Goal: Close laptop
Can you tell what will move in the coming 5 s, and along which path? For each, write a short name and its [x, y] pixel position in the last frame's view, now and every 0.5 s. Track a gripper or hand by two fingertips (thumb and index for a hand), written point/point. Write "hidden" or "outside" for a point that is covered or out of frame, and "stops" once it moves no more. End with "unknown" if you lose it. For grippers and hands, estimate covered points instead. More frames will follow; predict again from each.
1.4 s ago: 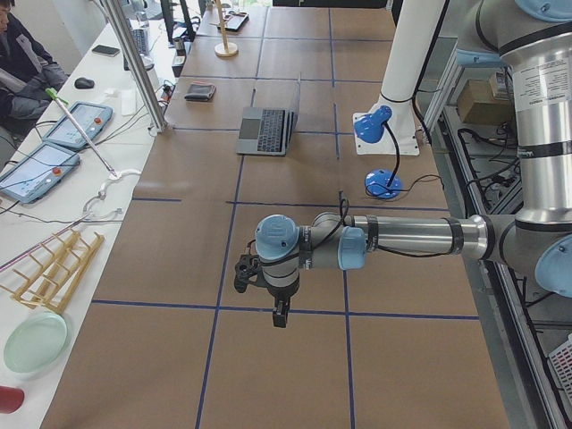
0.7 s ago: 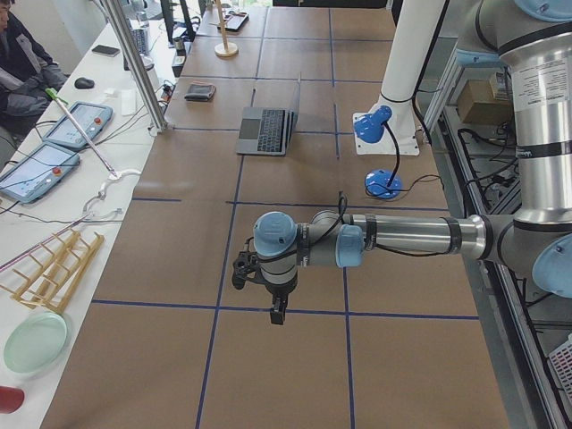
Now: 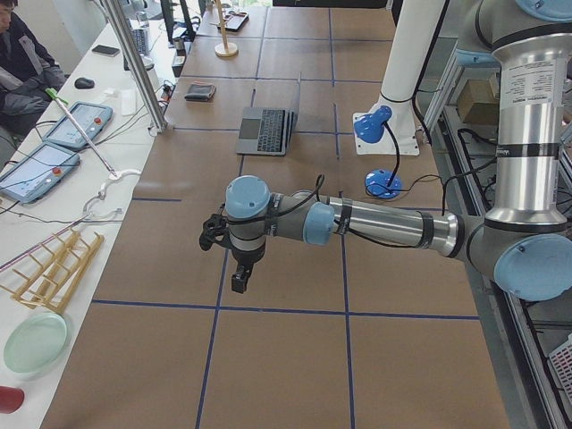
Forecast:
robot's left gripper: [243, 288]/[255, 259] [238, 269]/[251, 243] [253, 240]/[262, 216] [270, 216]/[278, 192] [284, 189]/[289, 166] [301, 174]/[305, 152] [310, 158]/[314, 138] [312, 134]/[313, 125] [313, 124]/[313, 124] [311, 122]/[311, 122] [307, 123]/[307, 123]
robot's right gripper: [297, 10]/[295, 3] [296, 14]/[294, 8] [295, 26]/[294, 23] [302, 43]/[300, 42] [312, 59]/[310, 59] [324, 71]/[321, 73] [327, 83]/[325, 86] [321, 90]/[321, 90] [316, 87]/[316, 87] [309, 84]/[309, 84] [304, 83]/[304, 83]

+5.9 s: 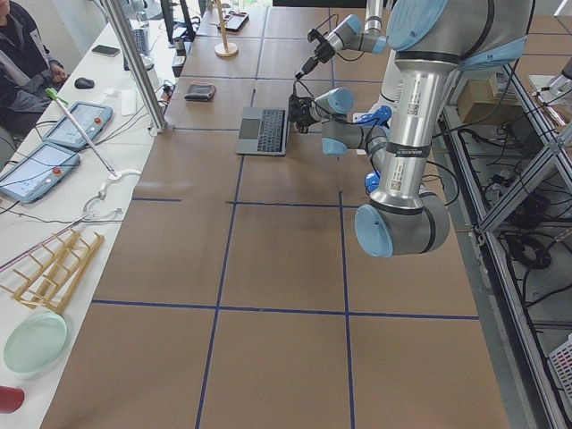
hand on the left: [62, 72]/[64, 79] [62, 72]/[65, 79] [62, 72]/[65, 79] [63, 72]/[65, 79] [63, 72]/[65, 79] [63, 72]/[65, 79] [63, 72]/[65, 79] [62, 72]/[65, 79] [59, 72]/[61, 82] [53, 72]/[57, 82] [75, 59]/[83, 64]
robot's left gripper: [294, 121]/[294, 121] [289, 119]/[289, 119] [281, 121]/[281, 121] [274, 122]/[274, 122] [266, 125]/[266, 125] [258, 132]/[258, 131] [255, 139]/[255, 139] [252, 146]/[252, 146] [253, 151]/[252, 143] [260, 159]/[260, 142] [267, 171]/[270, 155]
robot's right gripper: [297, 79]/[297, 79] [289, 81]/[289, 81] [281, 84]/[281, 84] [272, 86]/[272, 86] [267, 91]/[267, 91] [265, 94]/[265, 94] [262, 102]/[262, 102] [263, 109]/[263, 109] [263, 108]/[265, 106] [268, 96]/[272, 88] [275, 74]/[275, 65]

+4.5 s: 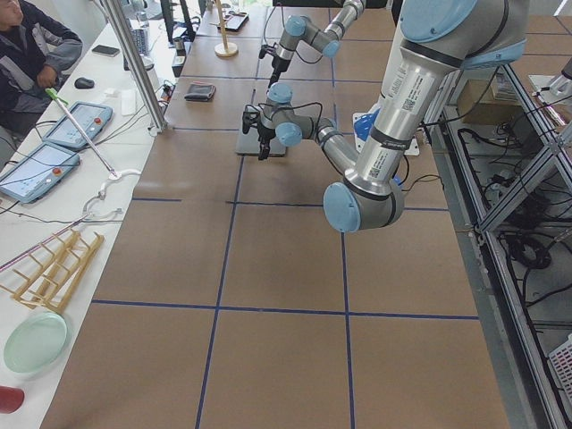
hand on the left: [53, 72]/[57, 82] [77, 58]/[85, 63] [93, 47]/[104, 50] [92, 47]/[101, 51] [90, 48]/[98, 52] [86, 48]/[93, 53] [59, 43]/[66, 48] [39, 31]/[46, 36] [40, 15]/[48, 20] [40, 11]/[46, 12] [39, 19]/[40, 12]
hand on the right: outside outside outside outside outside outside outside [49, 53]/[51, 61] [38, 50]/[40, 59] outside outside
robot's left gripper: [261, 159]/[261, 142] [267, 173]/[271, 157] [258, 211]/[267, 193] [251, 262]/[262, 237] [270, 304]/[278, 273] [282, 315]/[288, 282] stops
robot's right gripper: [269, 95]/[272, 87] [275, 72]/[275, 63] [281, 43]/[278, 35] [290, 18]/[285, 9] [302, 8]/[299, 1] stops

